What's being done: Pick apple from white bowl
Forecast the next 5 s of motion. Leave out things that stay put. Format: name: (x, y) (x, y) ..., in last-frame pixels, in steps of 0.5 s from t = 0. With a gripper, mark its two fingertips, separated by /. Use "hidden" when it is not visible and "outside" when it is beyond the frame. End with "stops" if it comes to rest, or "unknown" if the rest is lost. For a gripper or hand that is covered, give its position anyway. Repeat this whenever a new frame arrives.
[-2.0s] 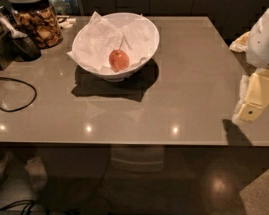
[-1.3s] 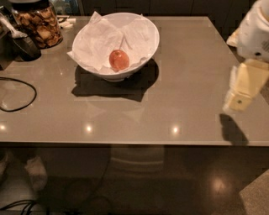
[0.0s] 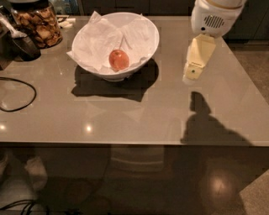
robot gripper: (188, 82)/(190, 60) (175, 77)/(177, 55) (166, 72)/(167, 51) (158, 66)/(159, 45) (149, 59)/(151, 38) (141, 52)/(143, 33) (133, 47)/(135, 29) (129, 45)/(132, 27) (126, 45)/(128, 28) (124, 47)/(125, 30) (122, 49)/(123, 33)

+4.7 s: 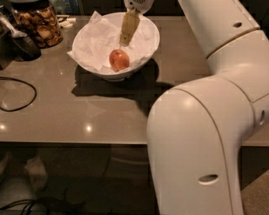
robot gripper: (123, 47)/(124, 31) (121, 50)/(123, 34) (120, 53)/(121, 37) (118, 56)/(120, 40) (116, 58)/(119, 43) (115, 60)/(118, 44) (114, 61)/(117, 47) (113, 63)/(116, 49) (113, 64)/(116, 51) (113, 66)/(116, 52) (113, 68)/(116, 54)

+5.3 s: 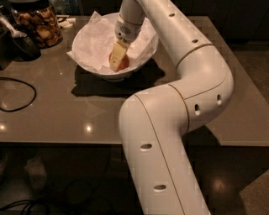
red apple: (119, 60) (119, 60) (119, 60) (120, 60) (119, 59) (119, 56) (120, 50) (121, 46) (125, 43) (126, 40) (123, 36)
robot gripper: (113, 70)/(116, 56) (115, 70)/(118, 56) (116, 69)/(119, 57) (117, 69)/(119, 57) (116, 68)/(118, 56) (116, 65)/(118, 53) (117, 58)/(119, 46) (118, 56)/(121, 43) (122, 53)/(124, 40) (123, 51)/(125, 37) (120, 48)/(122, 33)

